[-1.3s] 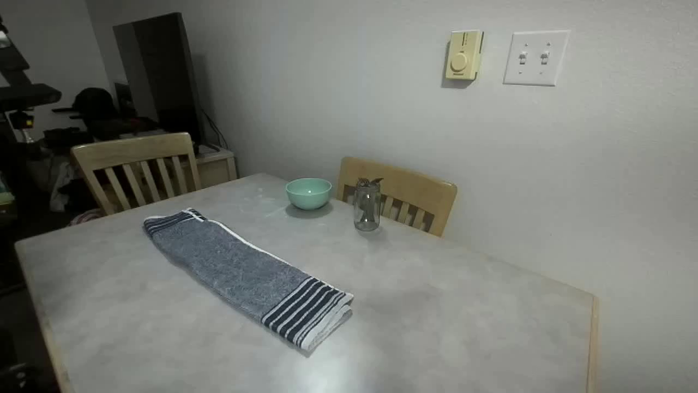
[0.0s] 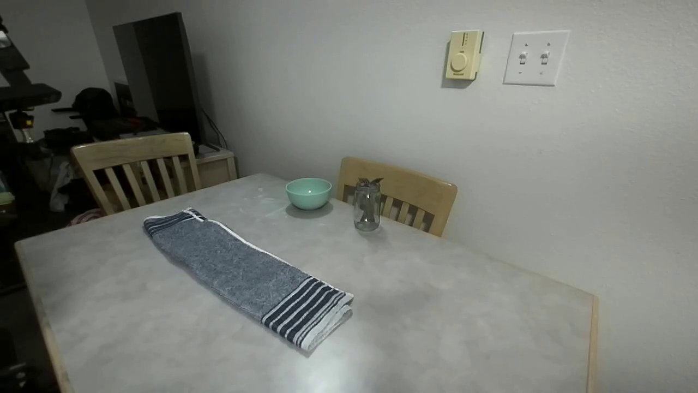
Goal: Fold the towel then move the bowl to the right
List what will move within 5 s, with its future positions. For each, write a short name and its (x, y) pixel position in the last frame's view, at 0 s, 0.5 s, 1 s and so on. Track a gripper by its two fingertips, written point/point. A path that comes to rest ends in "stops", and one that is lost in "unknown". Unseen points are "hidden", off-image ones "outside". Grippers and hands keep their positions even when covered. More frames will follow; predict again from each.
robot gripper: (21, 69)/(15, 66) (22, 75)/(17, 71) (24, 82)/(18, 77) (33, 96)/(27, 90) (71, 139)/(62, 129) (85, 158)/(79, 144) (103, 169)/(98, 154) (139, 192)/(133, 175) (162, 218)/(156, 198) (166, 220)/(160, 199) (213, 251)/(213, 228)

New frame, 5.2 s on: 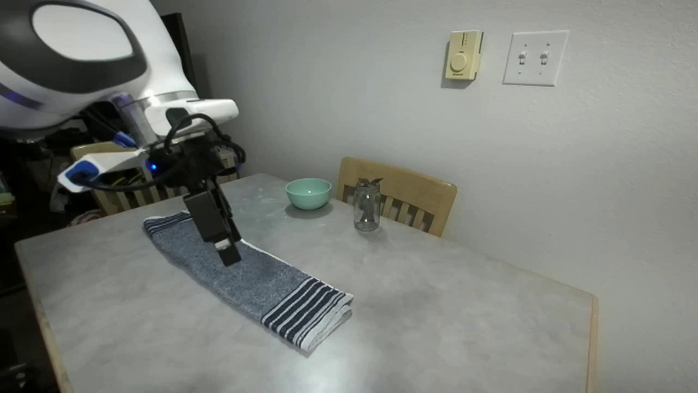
robot gripper: (232, 263)/(233, 239) (269, 284)/(267, 258) (306, 306)/(300, 277) (307, 319)/(298, 289) (307, 332)/(297, 300) (305, 327)/(281, 301) (306, 327)/(272, 299) (317, 332)/(274, 300) (332, 334)/(290, 302) (341, 335)/(308, 302) (340, 338)/(315, 304)

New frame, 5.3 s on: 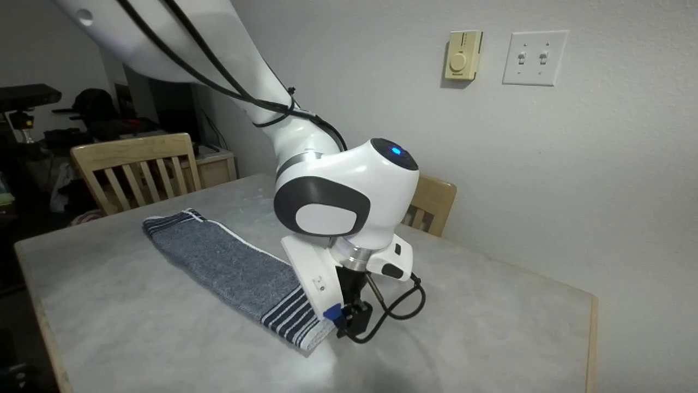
blue striped towel: (245, 276) (245, 276) (242, 276) (243, 281) (267, 301) (273, 294) (263, 274) (251, 259) (238, 249) (232, 247) (228, 248)
robot gripper: (339, 337)/(315, 306) (336, 326)/(322, 310) (329, 319)/(320, 311) (330, 319)/(325, 315) (367, 339)/(361, 335) (362, 295)/(356, 292) (316, 234)/(311, 233) (266, 202)/(261, 201) (242, 191)/(238, 190) (228, 191)/(223, 190) (220, 194)/(216, 193)

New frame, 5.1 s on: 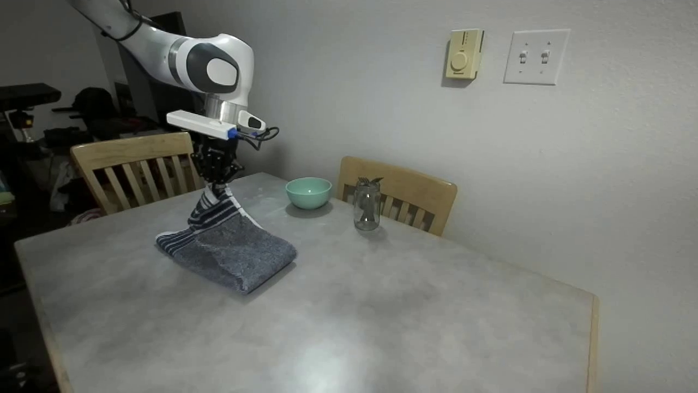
robot gripper: (218, 194)/(214, 193) (217, 204)/(201, 198) (235, 205)/(208, 196) (275, 197)/(246, 188) (292, 193)/(263, 183) (301, 187)/(274, 178) (304, 187)/(286, 171) (303, 192)/(285, 178) (304, 196)/(285, 186) (310, 195)/(292, 186) (311, 197)/(300, 186)

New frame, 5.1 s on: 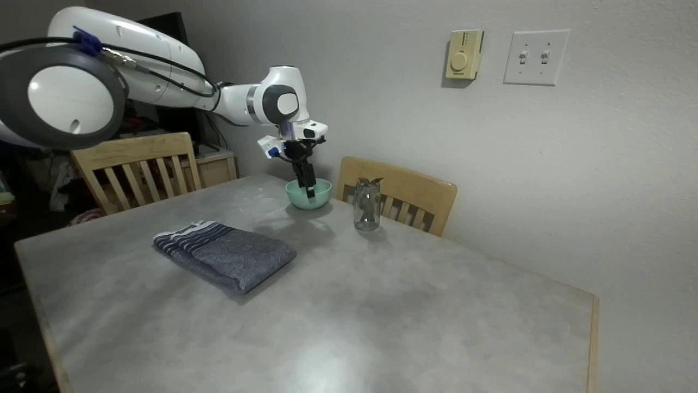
mint green bowl: (309, 193) (309, 193) (309, 193) (308, 195) (294, 188) (290, 162) (314, 146) (336, 132) (322, 129) (309, 126) (296, 124)
robot gripper: (311, 198)/(302, 187) (316, 208)/(308, 193) (313, 210)/(309, 195) (311, 206)/(310, 200) (304, 198)/(302, 192) (305, 168)/(303, 162) (328, 152)/(326, 147) (349, 138)/(347, 133) (334, 134)/(332, 129) (319, 131)/(318, 125) (306, 128)/(305, 123)

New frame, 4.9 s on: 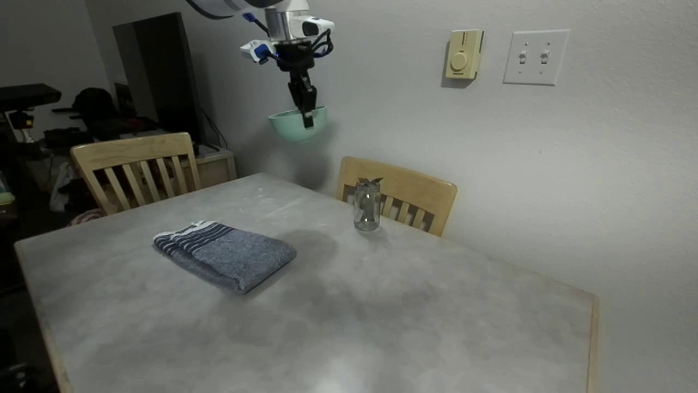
mint green bowl: (299, 123) (289, 126) (306, 138) (360, 158) (397, 201) (426, 240) (437, 261) (439, 273) (440, 282) stops
robot gripper: (309, 128)/(308, 122) (299, 129)/(298, 123) (312, 140)/(311, 134) (352, 164)/(354, 157) (369, 212)/(373, 205) (393, 258)/(399, 252) (406, 279)/(412, 273) (409, 290)/(415, 283) (406, 299)/(417, 291) (402, 257)/(428, 237) (357, 181)/(381, 162)

